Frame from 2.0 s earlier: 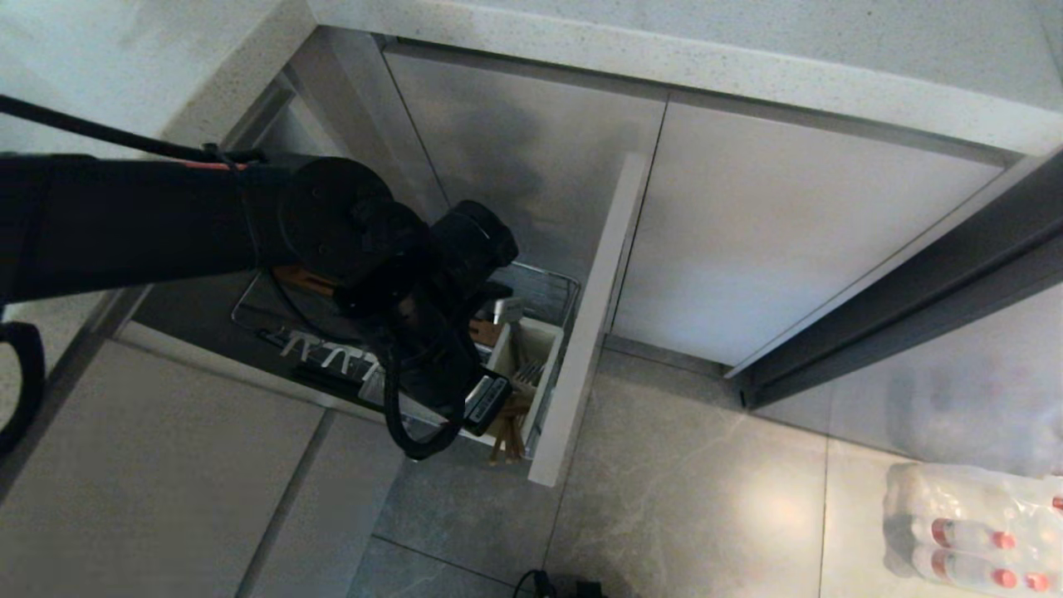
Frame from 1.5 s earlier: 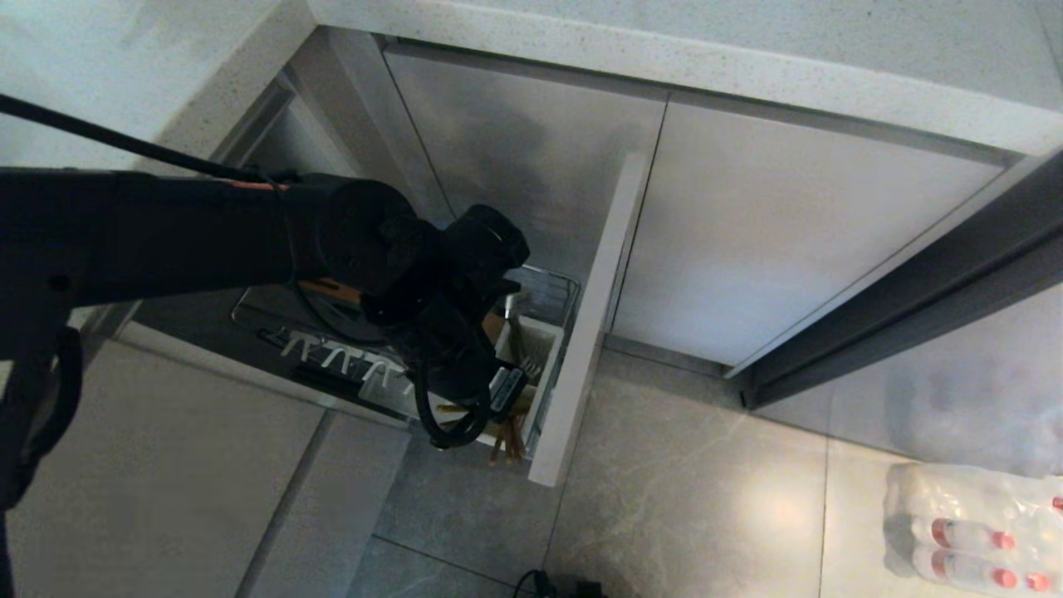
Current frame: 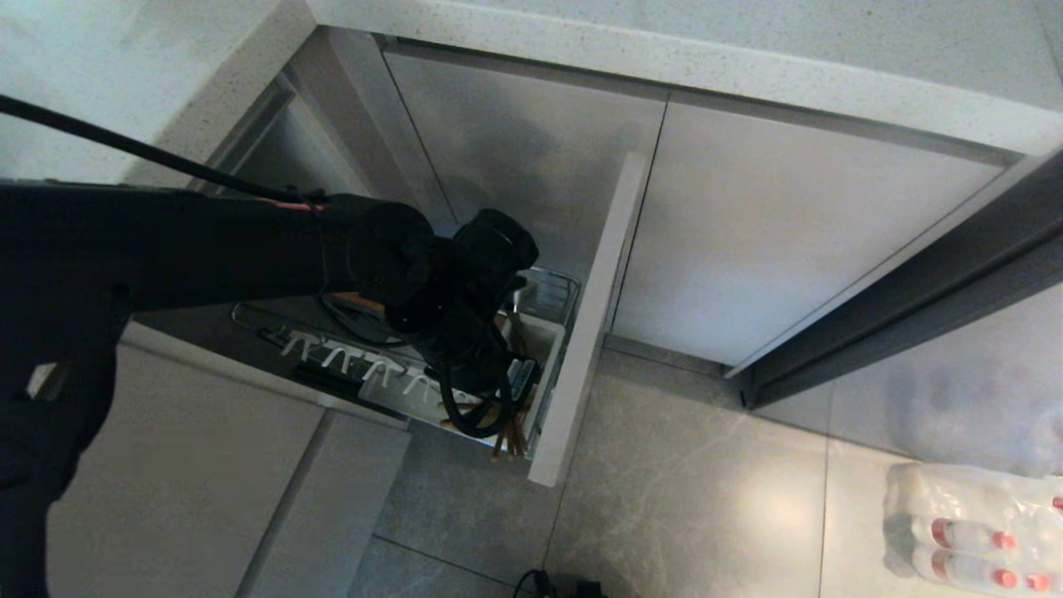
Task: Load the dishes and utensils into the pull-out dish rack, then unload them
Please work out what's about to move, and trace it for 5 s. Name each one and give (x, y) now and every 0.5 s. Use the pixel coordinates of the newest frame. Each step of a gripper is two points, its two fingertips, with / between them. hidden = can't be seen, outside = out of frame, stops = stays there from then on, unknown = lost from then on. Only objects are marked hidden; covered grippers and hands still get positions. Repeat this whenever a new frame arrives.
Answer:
robot's left gripper: (506, 395)/(509, 396) (505, 395)/(509, 397) (493, 388)/(517, 398) (477, 374)/(534, 393) (441, 333)/(515, 352) (438, 296)/(441, 296) (345, 139)/(348, 139) outside outside outside outside

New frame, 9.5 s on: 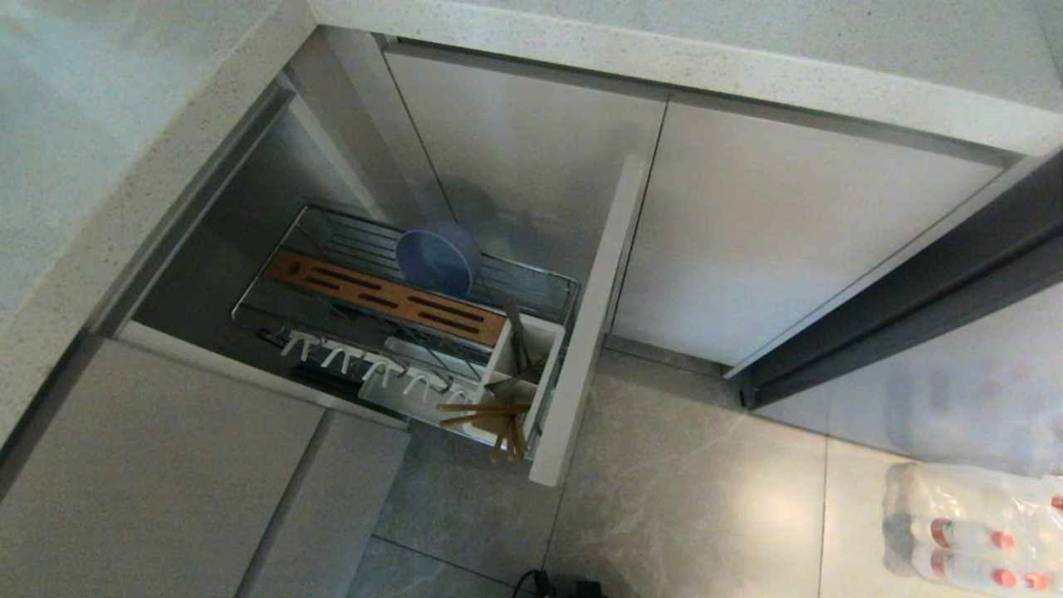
blue plate: hidden hidden hidden (38, 30) (161, 41) (287, 116) (372, 197) (401, 260) (385, 285) (388, 298) (414, 303)
robot's left gripper: outside outside outside outside outside outside (328, 38)/(329, 35) (362, 134)/(363, 132) (322, 173)/(323, 170) (336, 195)/(337, 193) (367, 217)/(368, 215)

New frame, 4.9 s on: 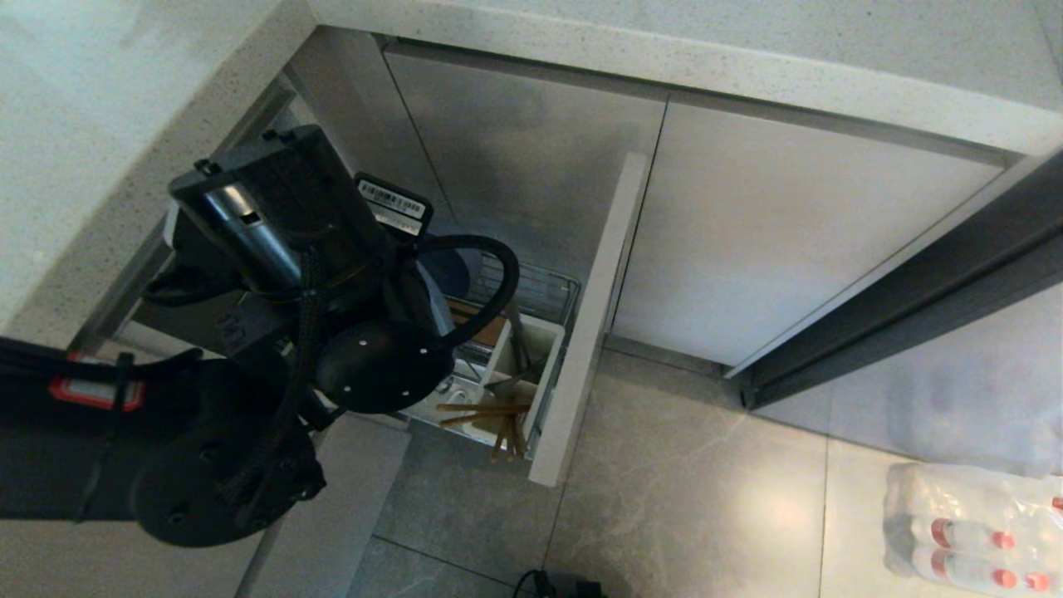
blue plate: (414, 302) (419, 308) (420, 304) (418, 305) (419, 308) (426, 304) (427, 297) (413, 297) (415, 310) (411, 323) (405, 332)
robot's left gripper: (364, 215)/(365, 213) (371, 224)/(372, 222) (373, 215)/(373, 213) (369, 220)/(369, 218) (369, 237)/(370, 235) (377, 218)/(378, 216) (378, 209)/(379, 207) (358, 210)/(358, 208) (365, 228)/(365, 227) (365, 249)/(365, 247) (376, 268)/(377, 267)

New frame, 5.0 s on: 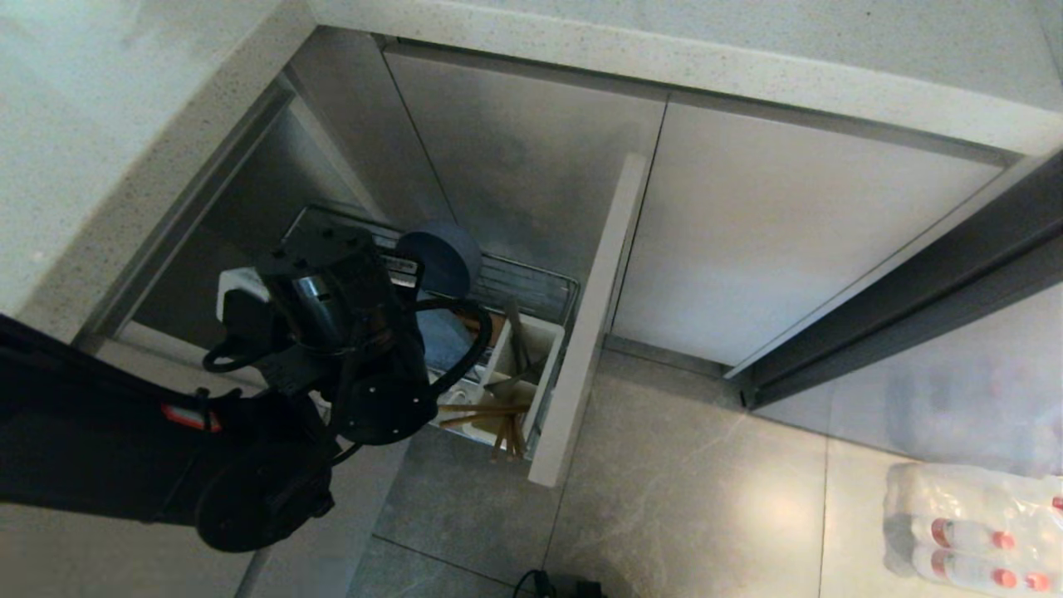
robot's left gripper: (376, 268)/(377, 267) (382, 289)/(382, 287) (381, 293)/(381, 291) (376, 305)/(386, 280) (369, 321)/(393, 259) (357, 313)/(384, 232) (322, 270)/(376, 178) (270, 217)/(371, 136) (124, 68)/(208, 23) outside outside

